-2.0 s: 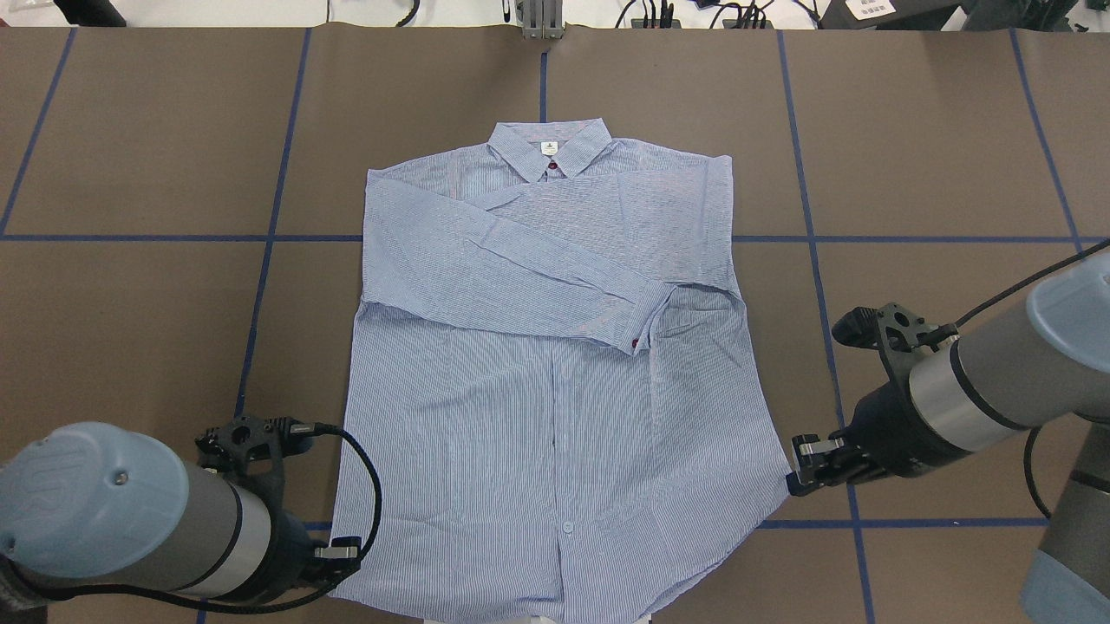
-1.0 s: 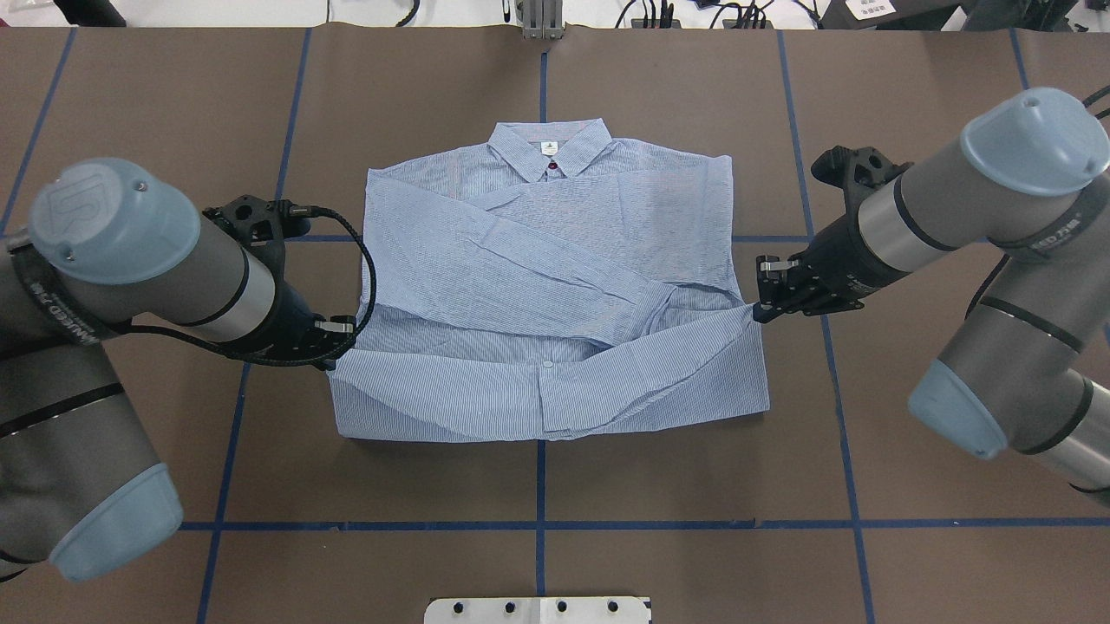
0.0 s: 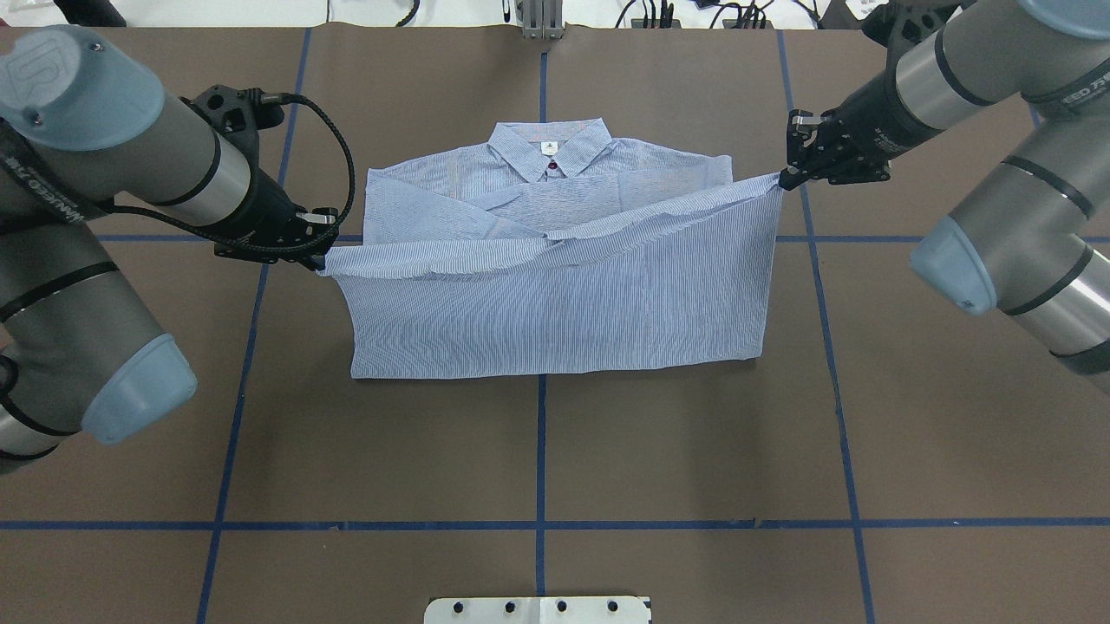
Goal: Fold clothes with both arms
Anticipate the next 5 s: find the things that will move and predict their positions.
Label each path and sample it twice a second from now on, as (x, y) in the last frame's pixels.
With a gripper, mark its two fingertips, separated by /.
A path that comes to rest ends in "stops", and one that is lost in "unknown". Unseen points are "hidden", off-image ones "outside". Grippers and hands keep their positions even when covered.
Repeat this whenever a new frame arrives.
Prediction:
light blue striped shirt: (553, 265) (550, 259) (549, 252) (550, 244) stops
robot's left gripper: (319, 262)/(320, 262) (331, 233)/(332, 233) (326, 185)/(328, 185) (337, 169)/(338, 169) (336, 168)/(337, 167) (343, 169)/(344, 168) (345, 168)/(346, 168) (344, 169)/(351, 167) (316, 169)/(376, 151) (319, 164)/(381, 144) (321, 163)/(382, 142)
robot's right gripper: (782, 182)/(782, 182) (757, 142)/(758, 143) (745, 121)/(745, 121) (738, 104)/(739, 104) (743, 113)/(744, 113) (753, 131)/(754, 132) (739, 136)/(739, 136) (727, 135)/(736, 138) (722, 130)/(773, 150) (746, 228)/(803, 245) (727, 315)/(784, 324)

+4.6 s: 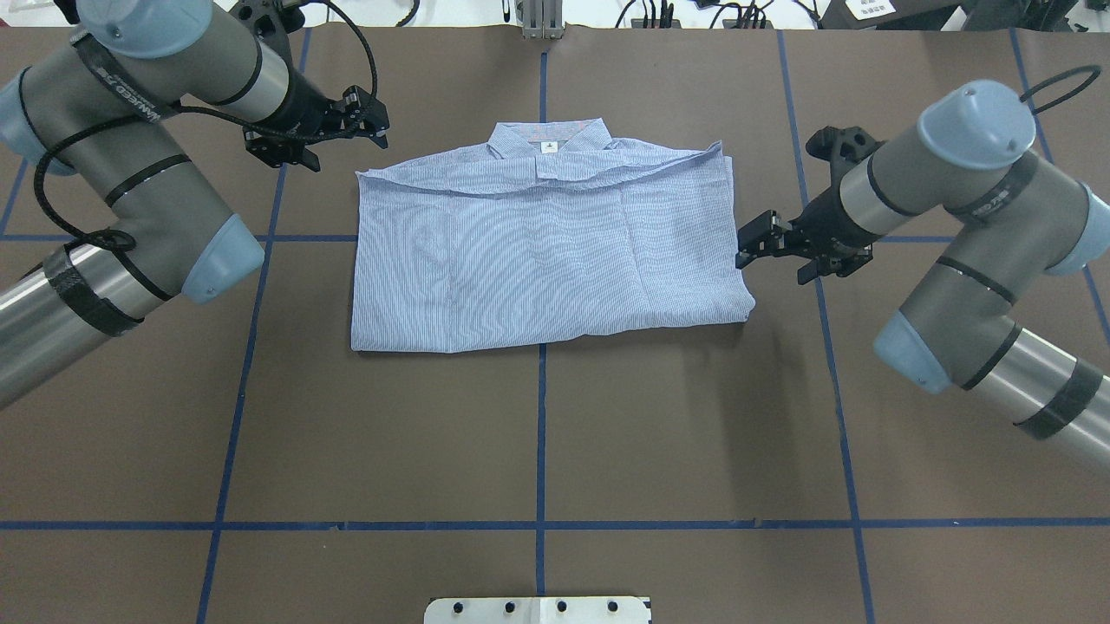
light blue striped shirt: (548, 241) (548, 241) (548, 241) (548, 241) (549, 242) (576, 264) (625, 321) (669, 409) (698, 469) stops
robot's left gripper: (320, 163)/(382, 143) (321, 163)/(382, 141) (320, 163)/(382, 142) (320, 163)/(382, 141) (319, 163)/(381, 141) (319, 162)/(380, 140) (321, 160)/(383, 138) (328, 168)/(390, 145) (332, 176)/(394, 153) (368, 237)/(430, 217) (428, 352)/(489, 327)
robot's right gripper: (739, 264)/(796, 278) (724, 322)/(781, 330) (715, 321)/(767, 328) (717, 318)/(760, 323) (730, 322)/(740, 323) (756, 342)/(757, 342) (801, 450)/(802, 450) (831, 610)/(832, 610) outside (801, 578)/(857, 589) (783, 385)/(846, 408)

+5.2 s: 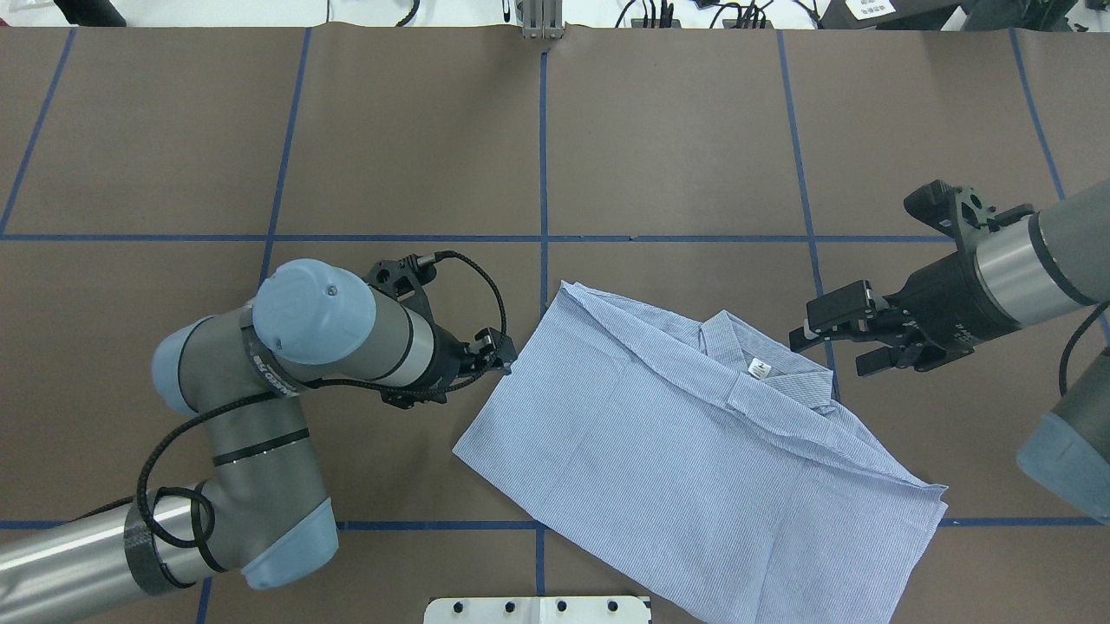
light blue striped shirt: (699, 471) (699, 471) (699, 471) (699, 471) (697, 468) (690, 456) (673, 435) (641, 397) (615, 364) (600, 337) (588, 313)
robot's left gripper: (444, 390)/(504, 365) (447, 433)/(503, 411) (446, 454)/(500, 435) (463, 461)/(496, 449) (482, 455)/(490, 453) (484, 428)/(485, 428) (474, 351)/(475, 351) (473, 260)/(473, 260) (475, 191)/(475, 191) (478, 154)/(479, 154) (492, 137)/(493, 137)
robot's right gripper: (791, 347)/(853, 370) (791, 315)/(851, 338) (786, 311)/(846, 334) (787, 310)/(847, 333) (788, 308)/(848, 331) (791, 292)/(851, 316) (800, 269)/(860, 295) (801, 253)/(860, 281) stops

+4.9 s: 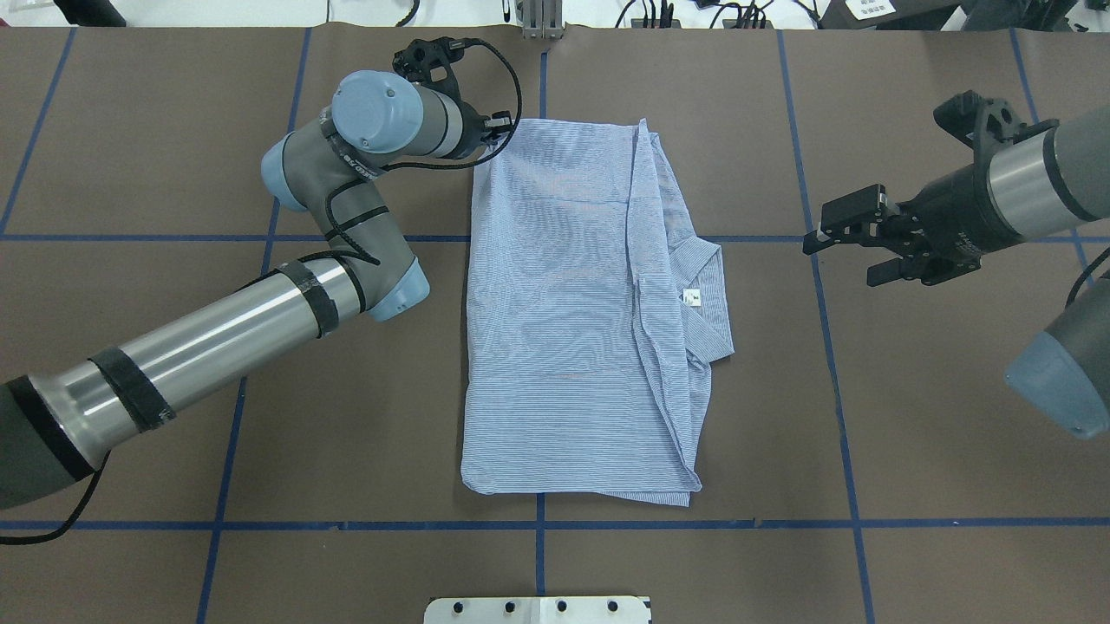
robot's left gripper: (490, 139)/(491, 139) (488, 133)/(502, 129) (446, 130)/(496, 116) (366, 184)/(423, 168) (335, 206)/(396, 189) (333, 214)/(394, 197) (333, 221)/(393, 204) (337, 226)/(397, 209) (342, 231)/(402, 215) (347, 236)/(408, 220) (357, 240)/(418, 222)
robot's right gripper: (805, 246)/(864, 276) (804, 247)/(864, 275) (798, 248)/(857, 276) (742, 274)/(804, 292) (665, 324)/(734, 320) (643, 383)/(706, 361) (646, 411)/(707, 386) (656, 413)/(716, 389) (669, 399)/(728, 373) (700, 381)/(759, 354) (741, 359)/(802, 333)

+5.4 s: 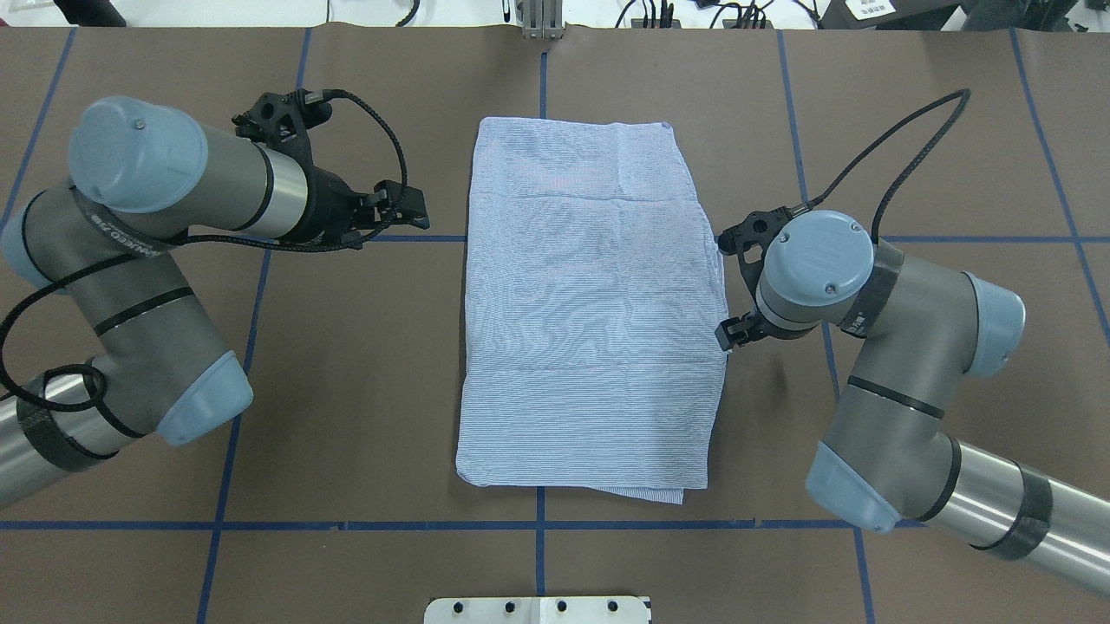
robot's left gripper: (363, 239)/(424, 221) (372, 260)/(433, 243) (424, 377)/(485, 358) (440, 442)/(495, 428) (455, 457)/(493, 449) (461, 460)/(489, 454) (472, 454)/(473, 454) stops
robot's right gripper: (739, 337)/(802, 313) (700, 317)/(763, 297) (673, 328)/(741, 316) (662, 331)/(731, 323) (662, 331)/(731, 323) (664, 331)/(733, 323) (662, 338)/(731, 333) (636, 404)/(706, 417) (635, 446)/(699, 480) (640, 451)/(699, 490) (647, 454)/(705, 492)

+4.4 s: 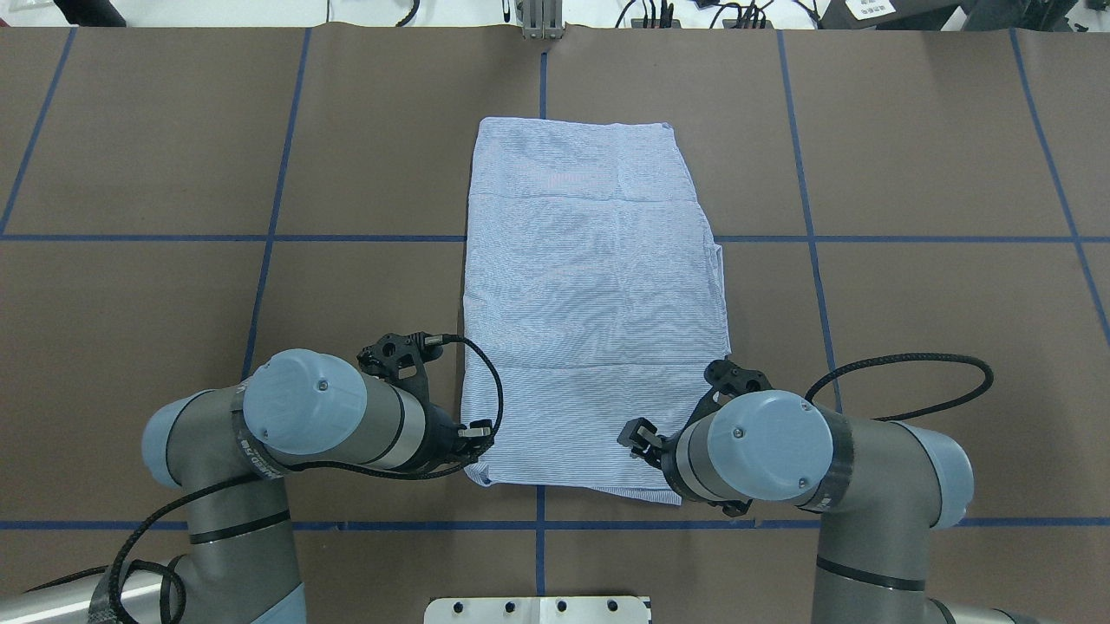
light blue striped shirt: (590, 310) (590, 310) (590, 310) (590, 310) (590, 310) (590, 310) (590, 309) (588, 312) (578, 342) (578, 395) (566, 409)
robot's left gripper: (472, 453)/(473, 453) (472, 453)/(473, 453) (472, 452)/(472, 452) (472, 451)/(472, 451) (471, 451)/(472, 451) (471, 451)/(472, 451) (471, 447)/(472, 447) (473, 450)/(474, 450) (460, 477)/(461, 477) (439, 530)/(439, 530) (411, 618)/(412, 618)
robot's right gripper: (638, 450)/(698, 490) (647, 453)/(705, 492) (646, 458)/(704, 496) (646, 462)/(700, 497) (660, 470)/(685, 486) (662, 469)/(681, 481) (671, 469)/(672, 469) (671, 467)/(672, 468) (679, 496)/(680, 496) (683, 552)/(684, 552) (685, 604)/(686, 605)

